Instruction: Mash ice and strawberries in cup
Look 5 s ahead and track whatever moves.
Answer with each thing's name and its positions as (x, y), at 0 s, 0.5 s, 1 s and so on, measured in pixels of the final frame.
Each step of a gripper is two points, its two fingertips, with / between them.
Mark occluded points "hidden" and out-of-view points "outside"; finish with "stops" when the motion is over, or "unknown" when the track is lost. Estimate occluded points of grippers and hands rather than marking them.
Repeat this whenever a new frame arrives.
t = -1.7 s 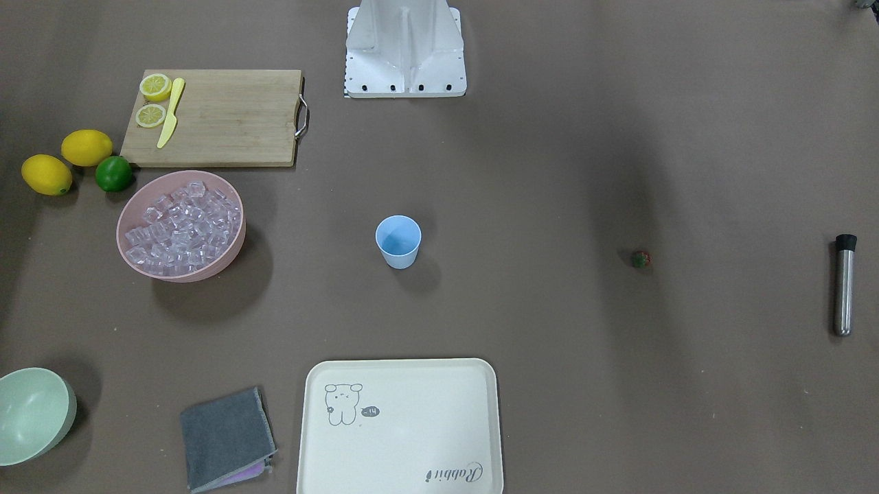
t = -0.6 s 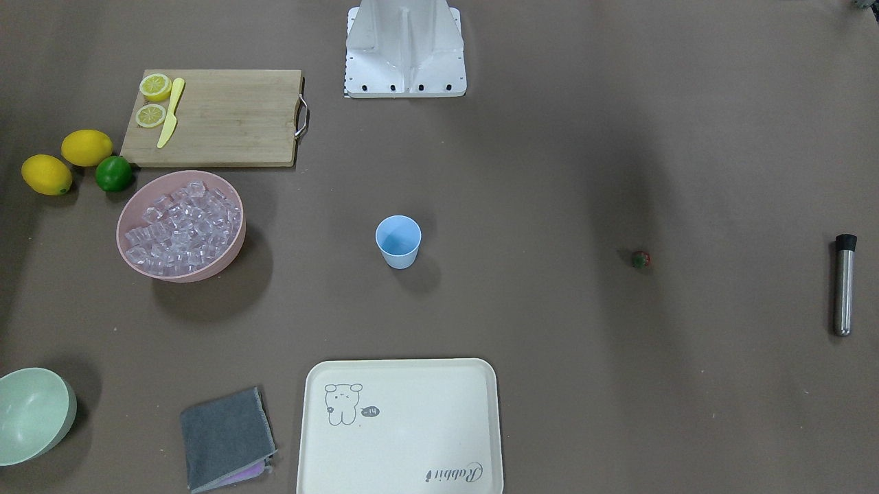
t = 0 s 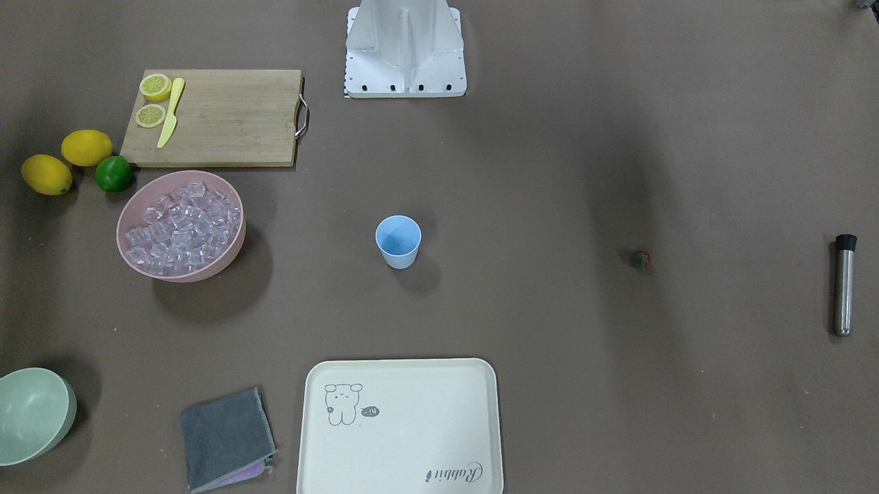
robot's right gripper: outside outside (74, 226)/(7, 239) (162, 225)/(102, 235) (191, 224)/(133, 230) (201, 229)/(145, 230) (202, 235)/(162, 237) (196, 239)/(160, 242) (194, 241)/(164, 243) (188, 241)/(171, 243) (194, 236)/(176, 237)

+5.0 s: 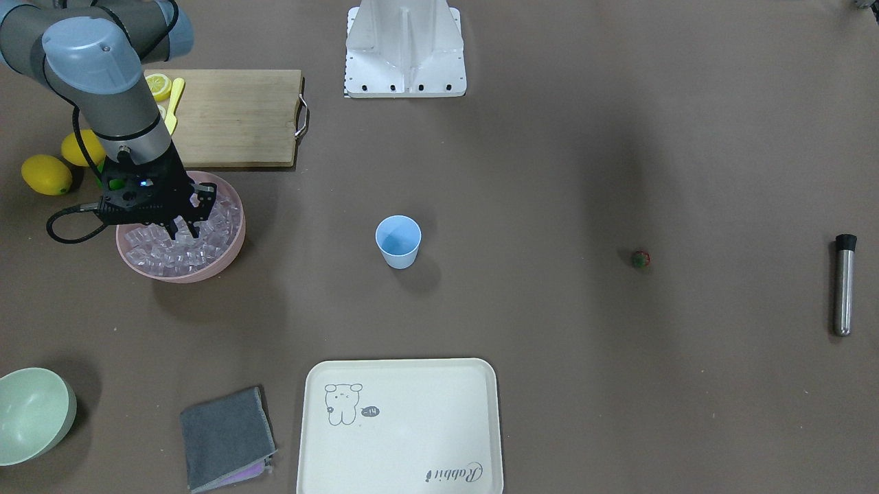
clear ice cube: (183, 229) (245, 223) (307, 218) (364, 213) (382, 219) (401, 224) (403, 231) (401, 239) (400, 247) stops
robot's right gripper: (196, 235)/(179, 237) (272, 218)/(255, 219) (337, 213)/(320, 215) (374, 212)/(358, 214) (406, 223)/(391, 225) (411, 229)/(396, 231) (408, 225)/(366, 231) (333, 217)/(281, 226) (254, 213)/(200, 224) (211, 210)/(158, 220) (210, 214)/(167, 222)

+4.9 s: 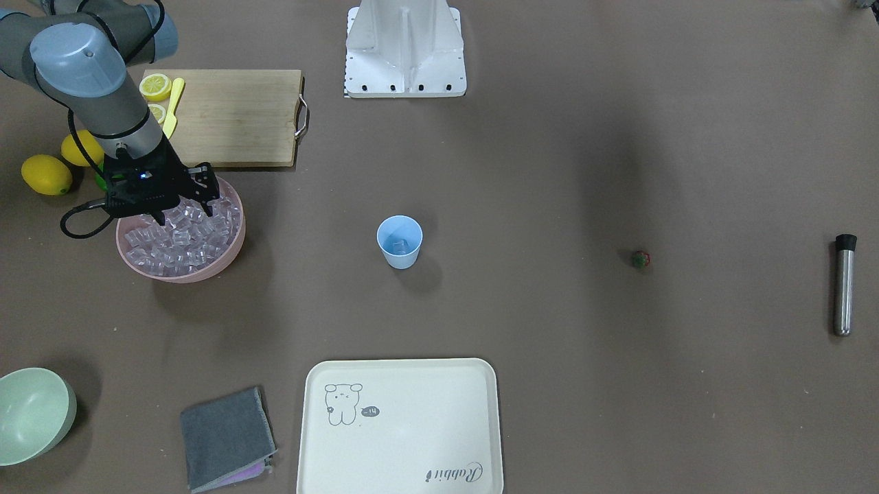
clear ice cube: (190, 213) (190, 213) (190, 212) (191, 211) (227, 212) (291, 215) (334, 222) (373, 231) (402, 238) stops
robot's right gripper: (210, 214)/(164, 222) (209, 214)/(175, 220) (200, 214)/(183, 218) (201, 213)/(184, 216) (221, 212)/(203, 214) (293, 213)/(275, 215) (373, 224)/(355, 224) (406, 239)/(388, 239) (414, 244)/(396, 244) (411, 234)/(364, 237) (315, 222)/(260, 232)

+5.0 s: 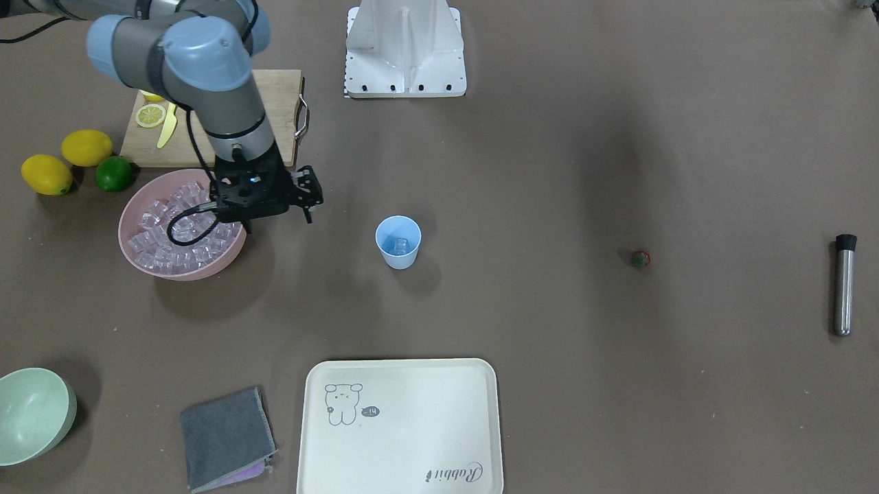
clear ice cube: (184, 242) (184, 242) (184, 242) (184, 242) (184, 242) (184, 242) (184, 242) (185, 242) (185, 242) (204, 230) (224, 217)
robot's right gripper: (307, 222)/(253, 232) (219, 222)/(165, 235) (206, 225)/(160, 238) (219, 224)/(181, 235) (212, 230)/(173, 239) (201, 238)/(162, 244) (206, 240)/(174, 244) (202, 241)/(171, 245) (197, 243)/(178, 246) (194, 239)/(178, 241) (220, 222)/(204, 224)

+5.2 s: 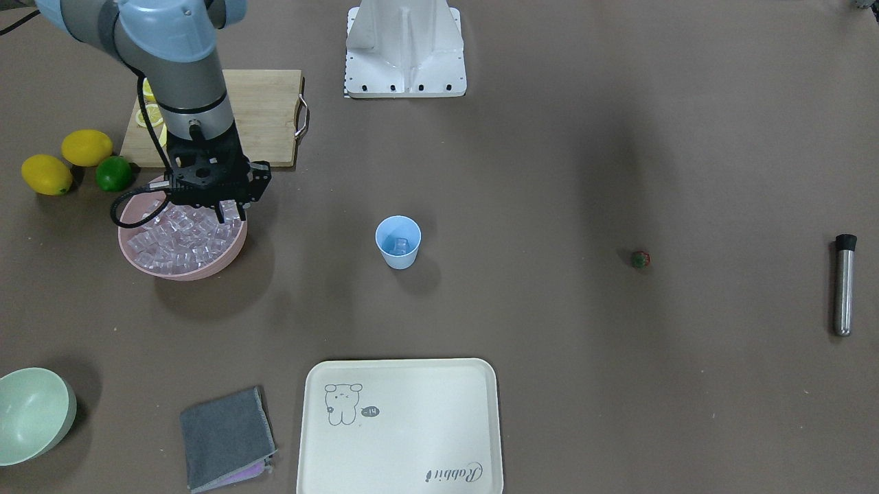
clear ice cube: (231, 213) (324, 213) (372, 220) (406, 229) (405, 236) (403, 242) stops
robot's left gripper: outside outside outside outside outside outside outside (859, 238)/(804, 230) (734, 255)/(682, 244) (679, 256)/(629, 245) (679, 264)/(630, 253)
robot's right gripper: (243, 219)/(226, 221) (337, 220)/(320, 220) (402, 228)/(386, 227) (412, 236)/(397, 236) (404, 240)/(389, 240) (411, 226)/(362, 227) (319, 206)/(263, 211) (228, 212)/(166, 220) (131, 218)/(62, 232) (35, 229)/outside outside

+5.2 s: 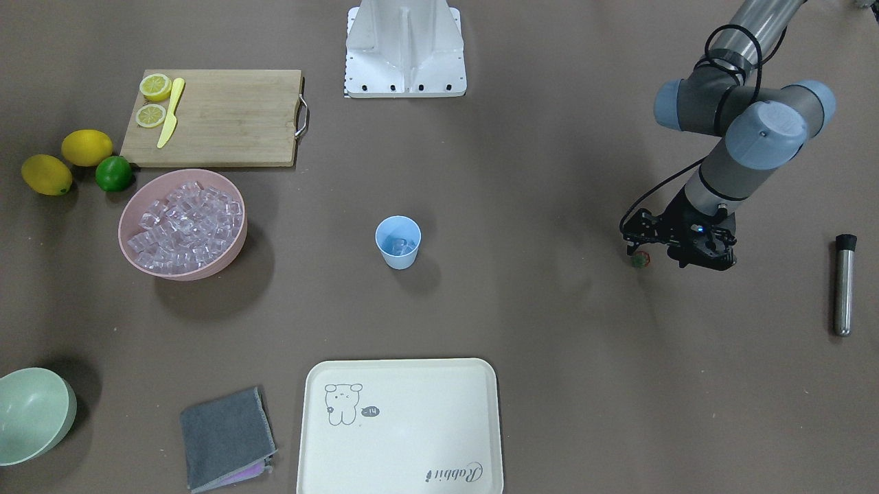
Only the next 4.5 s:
small red strawberry: (640, 259) (640, 259) (640, 259) (640, 259) (640, 259) (640, 259) (620, 266) (590, 271) (513, 254) (444, 237)
robot's left gripper: (679, 267)/(631, 255) (678, 269)/(630, 257) (677, 269)/(629, 257) (670, 269)/(623, 257) (659, 272)/(618, 262) (644, 272)/(628, 268) (634, 276)/(619, 272) (598, 286)/(581, 282) (528, 275)/(511, 271) (443, 250)/(426, 244)

